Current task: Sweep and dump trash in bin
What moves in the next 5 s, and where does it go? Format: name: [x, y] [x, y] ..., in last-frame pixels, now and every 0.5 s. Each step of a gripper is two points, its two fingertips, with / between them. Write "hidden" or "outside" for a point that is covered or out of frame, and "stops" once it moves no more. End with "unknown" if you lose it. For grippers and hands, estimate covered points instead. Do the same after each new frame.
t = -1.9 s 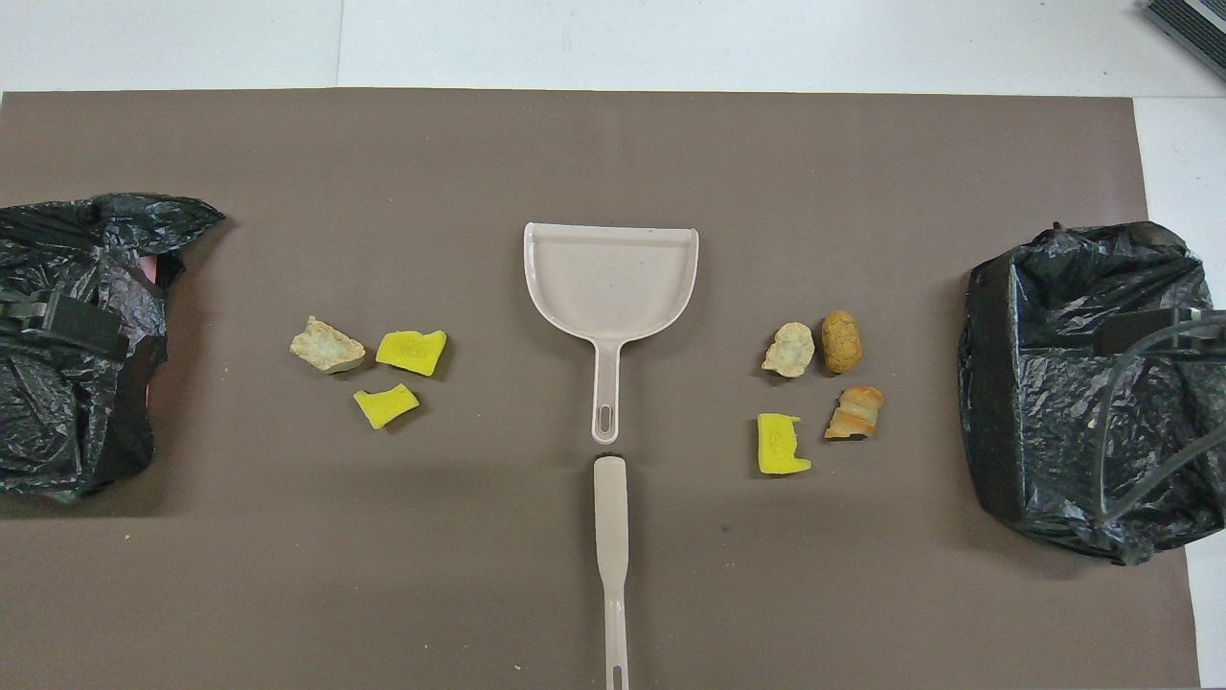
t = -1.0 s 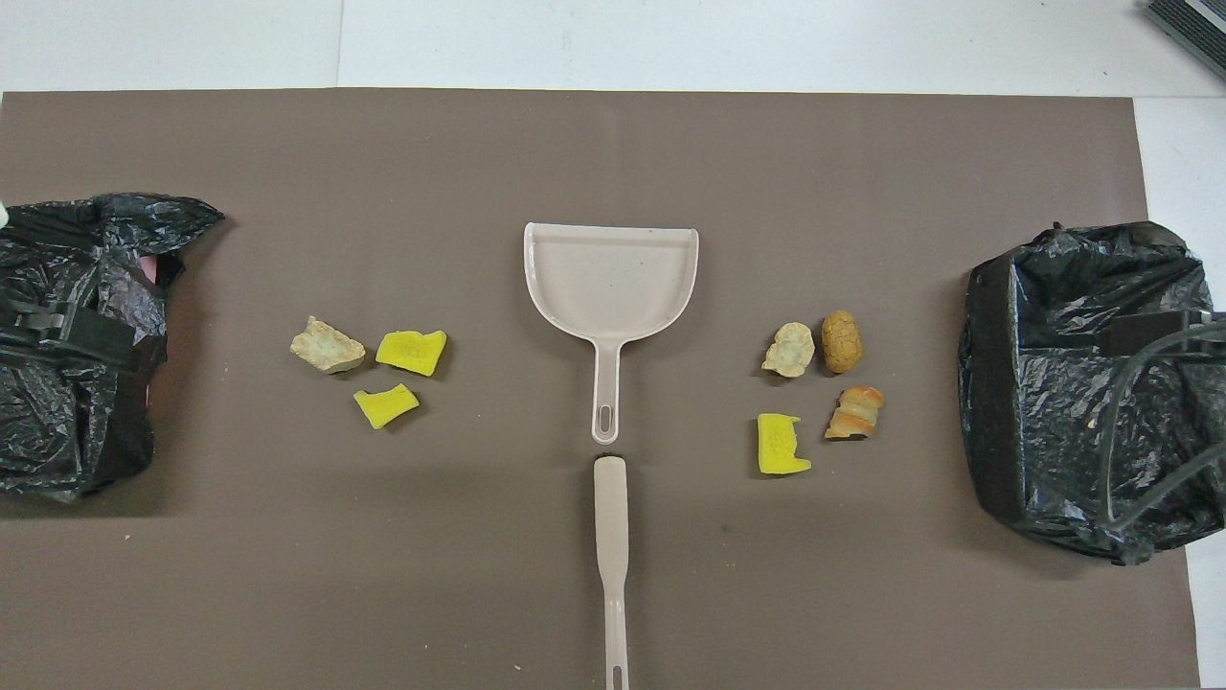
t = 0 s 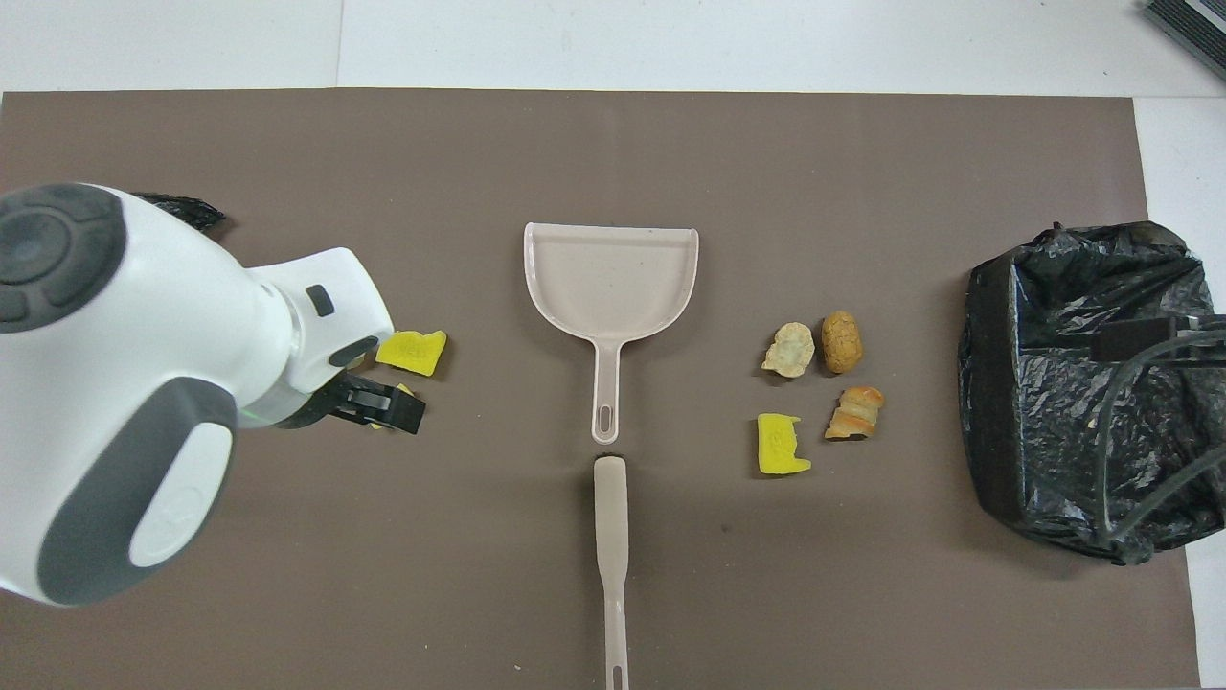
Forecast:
beige hand brush: [611, 571] [611, 571] [611, 571] [611, 571] [611, 571] [609, 563] [522, 504] [399, 433] [281, 377] [211, 357] [236, 357]
robot's left gripper: [398, 414]/[306, 391] [536, 475]/[455, 450] [626, 559]/[552, 538] [650, 614]/[577, 601] [646, 634]/[595, 628] [623, 620]/[602, 618] [535, 560]/[512, 562] [419, 479]/[396, 484] [294, 427]/[272, 432] [211, 410]/[189, 413] [240, 412]/[219, 414]
robot's right gripper: [1213, 348]/[1100, 346] [1067, 326]/[966, 334] [1009, 319]/[916, 323] [897, 311]/[807, 312] [854, 309]/[766, 307] [857, 306]/[769, 304] [857, 307]/[769, 304] [817, 319]/[731, 316] [737, 336]/[654, 335] [677, 346]/[599, 343] [645, 373]/[573, 373]

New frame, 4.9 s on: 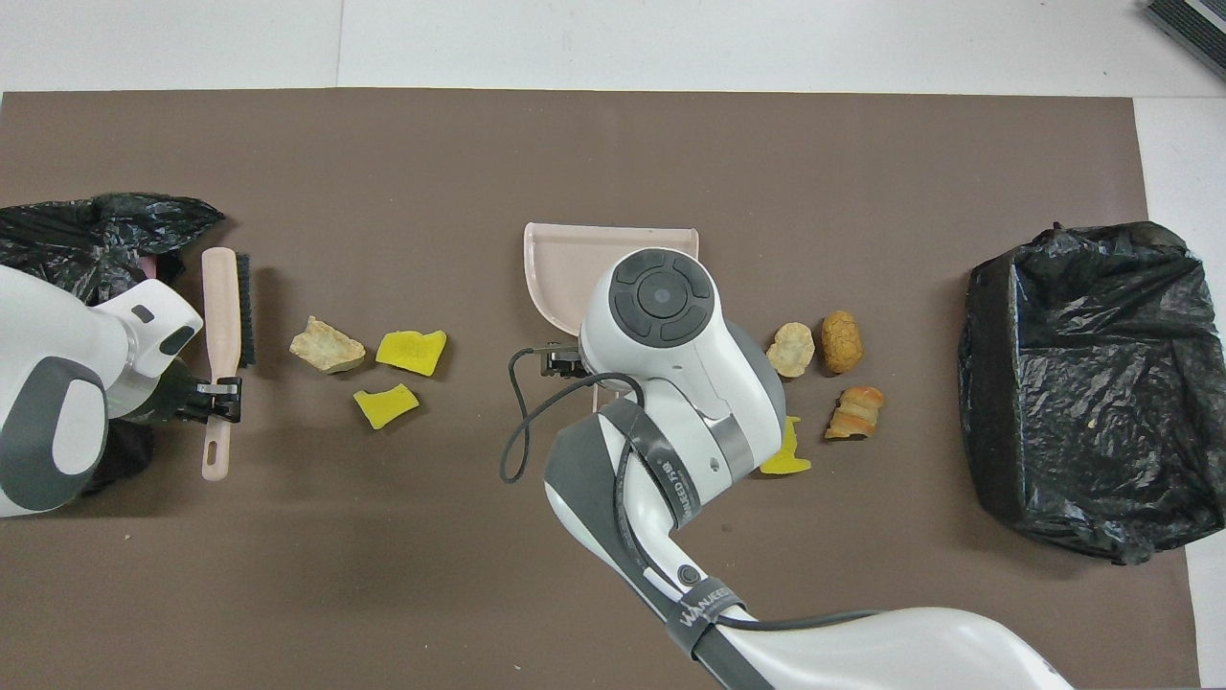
beige dustpan: [609, 301] [609, 301] [585, 288] [592, 312] [584, 362] [578, 376] stops
beige hand brush: [224, 357] [287, 358] [312, 358] [274, 345] [282, 361] [359, 386] [440, 405] [493, 406] [447, 455] [463, 553] [488, 556]
beige rock-like chunk: [328, 347] [347, 347] [374, 350] [378, 352] [377, 353] [427, 372] [488, 394] [545, 408] [552, 412] [558, 414] [562, 415]
yellow sponge piece: [412, 351] [421, 351] [447, 352] [452, 353] [452, 353] [497, 363] [550, 371] [591, 357] [599, 355] stops
small yellow sponge piece: [385, 404] [385, 404] [385, 404] [385, 404] [385, 404] [424, 424] [462, 451] [463, 485] [465, 495] hidden [479, 452]
robot's left gripper: [233, 412]/[211, 414] [290, 413]/[269, 414] [324, 417]/[303, 417] [279, 395]/[257, 397] [282, 414]/[261, 416] [357, 436]/[336, 438] [481, 469]/[461, 469] [534, 466]/[514, 468] [477, 484]/[458, 496] [501, 575]/[483, 591] [527, 612]/[510, 627]
robot's right gripper: [644, 369]/[571, 369] [633, 389]/[584, 390] [632, 374]/[610, 384] [695, 340]/[685, 363] [691, 369]/[688, 394] [682, 375]/[679, 399] [680, 379]/[677, 403] [680, 381]/[677, 405] [683, 380]/[680, 403] stops

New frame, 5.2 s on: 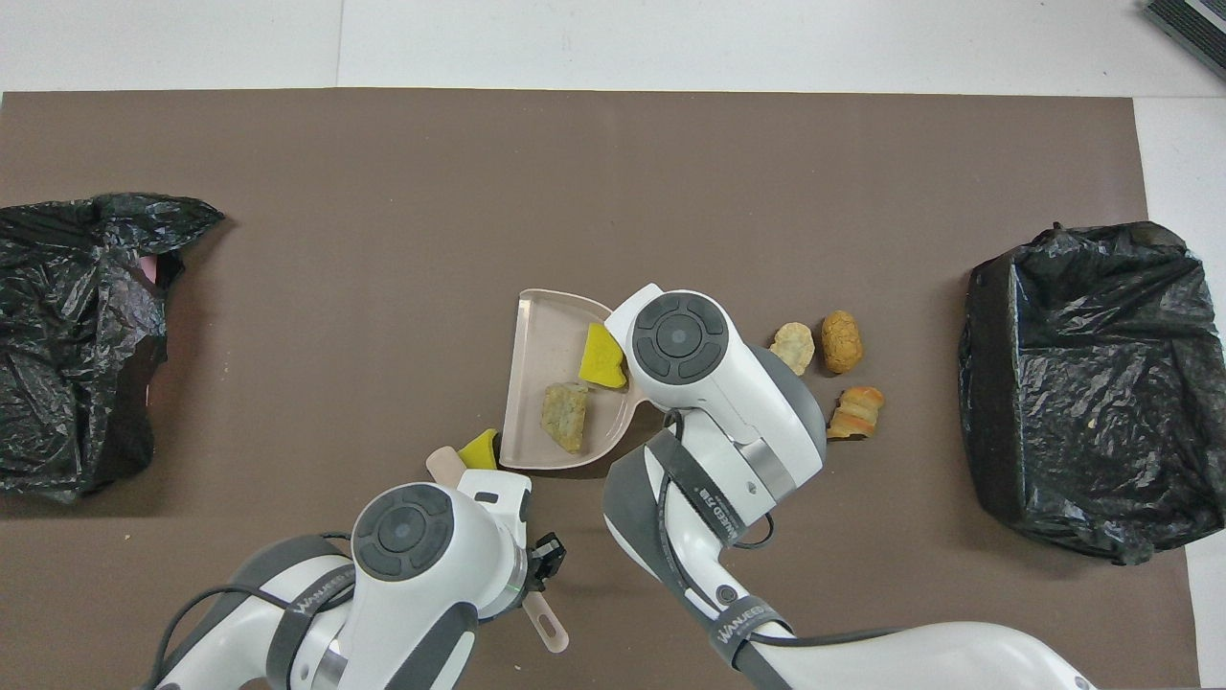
beige dustpan: [580, 383] [580, 383] [580, 383] [603, 372] [669, 347] [826, 316] [1044, 341] [1174, 398] [1194, 412] [1198, 388] [1188, 378]
beige hand brush: [496, 546] [485, 459] [528, 457] [502, 426] [493, 433] [539, 507] [559, 543] stops
beige rock-like chunk: [563, 416] [563, 416] [582, 417] [603, 405] [663, 384] [811, 364] [1032, 389] [1153, 435] [1121, 439] [1086, 420] [1086, 420]
yellow sponge piece: [603, 357] [603, 357] [608, 357] [626, 344] [691, 320] [847, 293] [1069, 316] [1184, 364] [1180, 392] [1178, 406] [1161, 408]
small yellow sponge piece: [479, 452] [497, 375] [565, 360] [592, 346] [651, 319] [802, 286] [1019, 309] [1135, 362] [1119, 385] [1108, 388] [1119, 389]
robot's left gripper: [537, 582]/[520, 595] [502, 489]/[483, 495] [541, 510]/[521, 508] [509, 475]/[489, 475] [497, 474]/[476, 477] [563, 572]/[542, 575] [577, 597]/[557, 600] [576, 532]/[511, 541] [460, 413]/[383, 419] [272, 345]/[186, 342] [189, 347]/[93, 340]
robot's right gripper: [690, 378]/[688, 402] [690, 378]/[688, 402] [691, 378]/[689, 402] [711, 371]/[709, 395] [783, 350]/[781, 376] [963, 336]/[955, 365] outside outside outside outside outside

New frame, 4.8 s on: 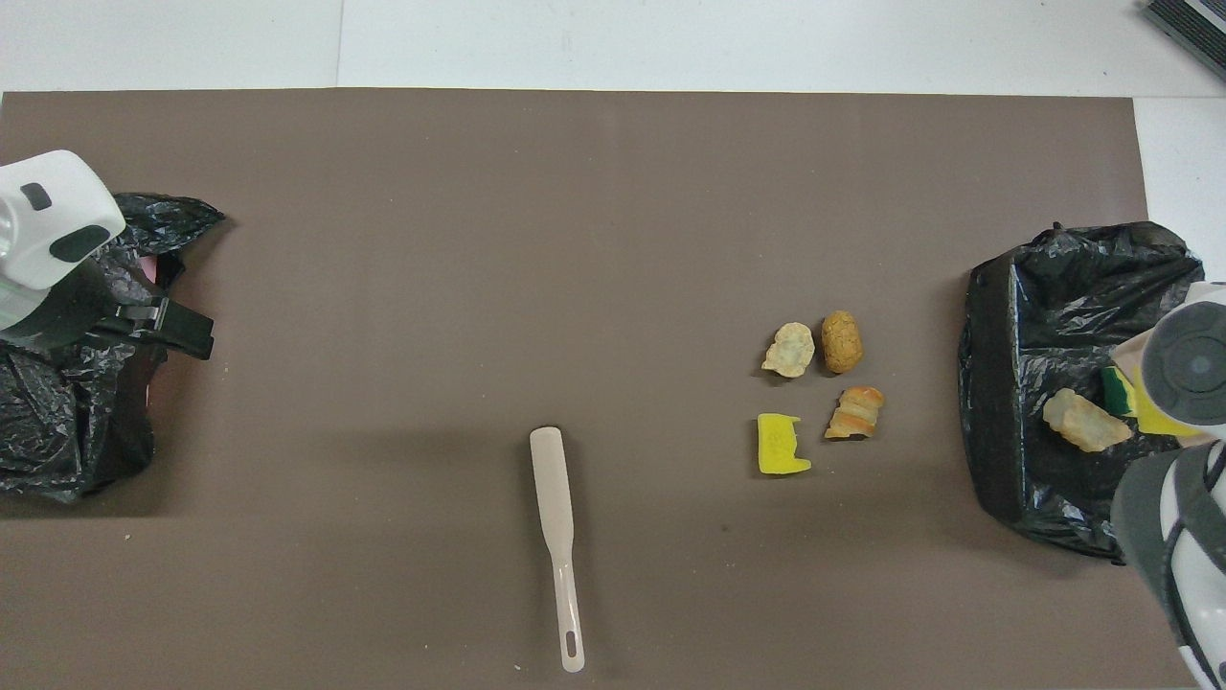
beige dustpan: [1188, 378] hidden [983, 380] [894, 334] [732, 251] [625, 211] [571, 212] [567, 230] stops
yellow sponge piece: [1161, 408] hidden hidden hidden [1077, 320] stops
robot's left gripper: [201, 346]/[105, 339] [170, 345]/[73, 341] [173, 341]/[76, 338] [181, 334]/[84, 336] [177, 332]/[79, 332] [175, 337]/[78, 331] [173, 337]/[76, 331] [174, 338]/[78, 331] [198, 333]/[103, 323] [357, 311]/[276, 287] [477, 298]/[405, 276]
robot's right gripper: outside outside outside [1032, 424]/[1007, 450] [771, 361]/[743, 370] [622, 309]/[595, 308] [575, 310]/[552, 308] [576, 312]/[538, 309] [631, 319]/[553, 311] [634, 489]/[549, 490] [624, 623]/[546, 632]

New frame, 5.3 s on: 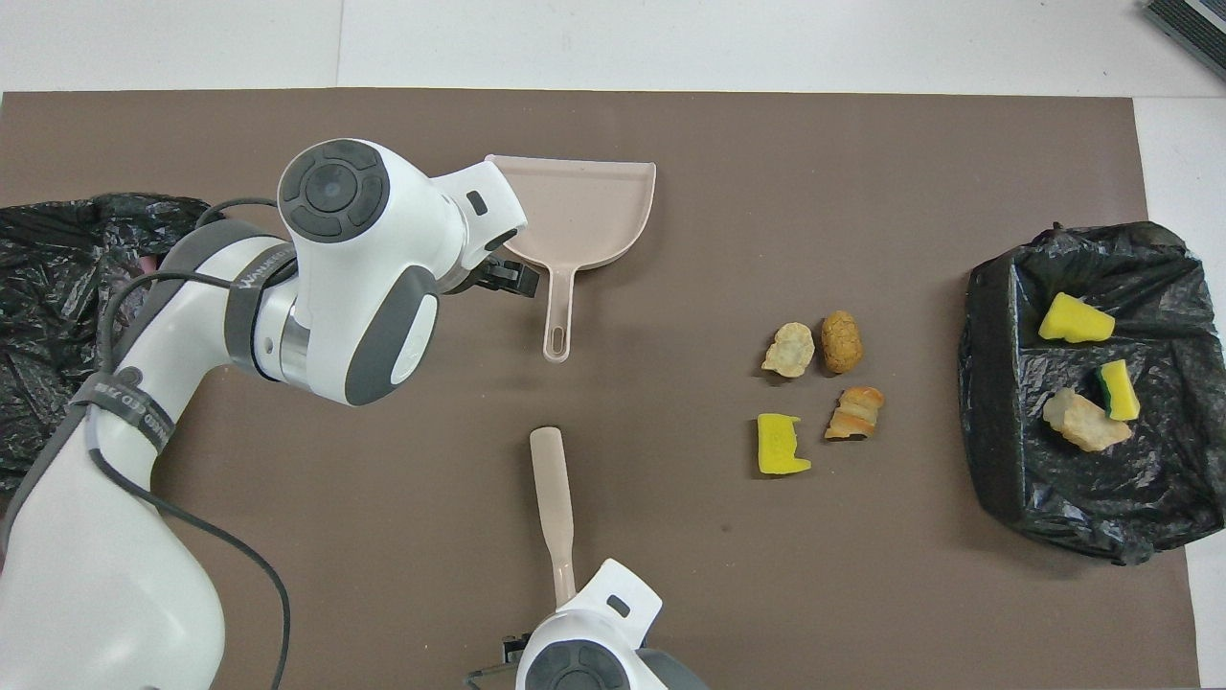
beige dustpan: [567, 230] [563, 231] [568, 230] [565, 224] [526, 216] [462, 250] [458, 331] [508, 376] [561, 402] [579, 408] [579, 408]
beige hand brush: [559, 544] [559, 544] [567, 543] [600, 531] [675, 493] [787, 430] [900, 410] [855, 424] [771, 442] [696, 448] [678, 444]
pale bread piece: [789, 349] [789, 349] [789, 349] [789, 349] [789, 349] [789, 349] [789, 349] [741, 367] [676, 391] [612, 416] [588, 429]
brown potato-like nugget: [841, 341] [841, 341] [841, 341] [841, 341] [841, 341] [841, 341] [841, 341] [783, 352] [709, 367] [636, 385] [588, 385]
orange striped bread piece: [856, 412] [856, 412] [856, 412] [856, 412] [856, 412] [856, 412] [856, 412] [810, 424] [746, 441] [676, 456] [637, 466]
notched yellow sponge piece: [780, 443] [780, 443] [780, 443] [780, 443] [780, 443] [780, 443] [780, 443] [758, 448] [722, 458] [663, 478] [631, 484]
robot's left gripper: [515, 283]/[444, 264] [599, 317]/[534, 302] [586, 309]/[543, 305] [572, 303]/[547, 300] [487, 274]/[463, 264] [377, 294]/[362, 273] [337, 341]/[337, 315] [405, 392]/[406, 366] [466, 430]/[463, 405] [483, 440]/[479, 415] [484, 440]/[480, 416]
robot's right gripper: [615, 628]/[540, 639] [604, 608]/[538, 618] [591, 605]/[571, 609] [615, 602]/[594, 606] [697, 571]/[674, 573] [798, 498]/[775, 499] [940, 461]/[917, 463] [908, 483]/[887, 487] [810, 494]/[791, 501] [722, 512]/[704, 519] [710, 508]/[689, 515]

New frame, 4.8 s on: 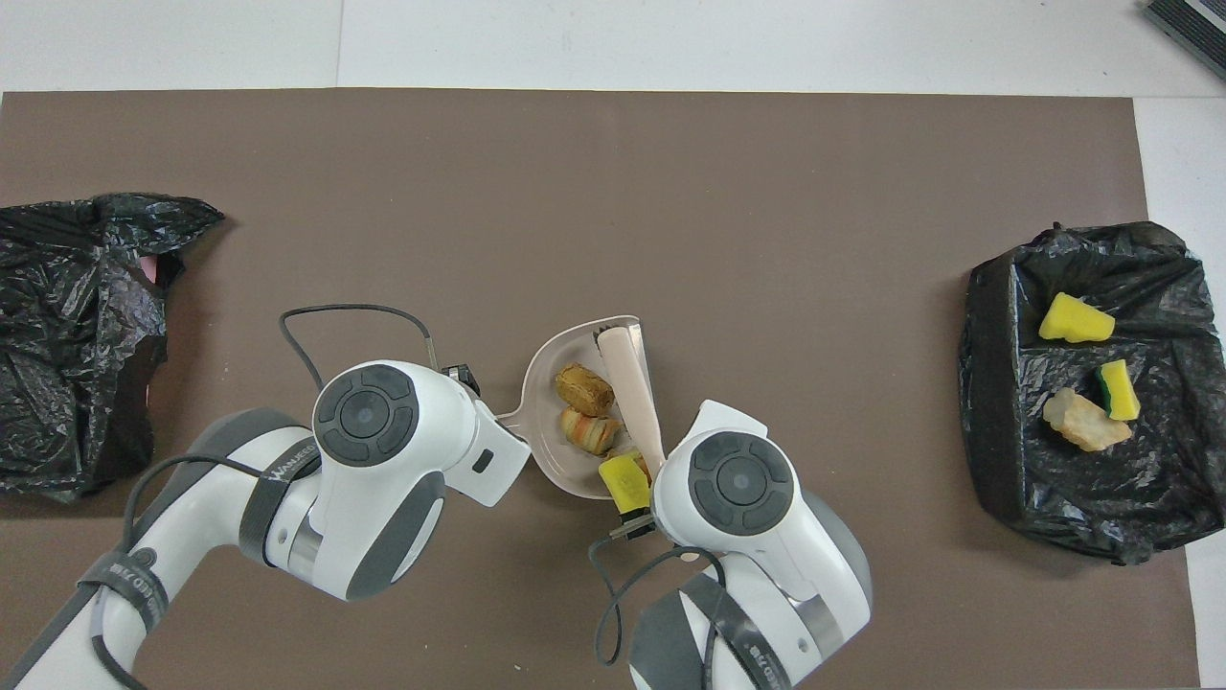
beige dustpan: [579, 408] [579, 408] [579, 408] [577, 408] [573, 408] [537, 379] [462, 327] [410, 293] [391, 278] [337, 266] [249, 257]
beige hand brush: [647, 439] [735, 455] [706, 464] [660, 426] [674, 443] [660, 499] [646, 529] [648, 555] [650, 567] stops
pale bread piece: [588, 429] [588, 429] [588, 429] [588, 429] [585, 429] [547, 402] [473, 350] [407, 316] [378, 296] [320, 282] [232, 270]
brown potato-like nugget: [584, 389] [595, 379] [596, 378] [596, 378] [594, 378] [553, 348] [476, 297] [407, 263] [380, 248] [326, 234] [241, 222]
orange striped bread piece: [636, 466] [638, 468] [638, 468] [631, 464] [627, 464] [594, 436] [521, 384] [456, 336] [426, 312] [373, 304] [291, 299]
notched yellow sponge piece: [628, 483] [635, 487] [636, 487] [631, 487] [627, 487] [587, 454] [508, 398] [435, 348] [405, 323] [352, 316] [268, 310]
robot's left gripper: [484, 440]/[480, 415] [483, 440]/[479, 415] [482, 440]/[478, 415] [481, 440]/[478, 415] [480, 440]/[477, 415] [441, 416]/[438, 392] [343, 358]/[339, 334] [298, 350]/[293, 328] [292, 350]/[287, 329] [231, 324]/[225, 299] [33, 330]/[29, 302]
robot's right gripper: [682, 504]/[662, 511] [771, 527]/[748, 532] [729, 537]/[708, 540] [670, 504]/[649, 506] [693, 514]/[671, 516] [679, 591]/[656, 592] [659, 596]/[636, 595] [663, 640]/[642, 640] [667, 634]/[638, 634] [700, 561]/[624, 561] [752, 472]/[673, 464]

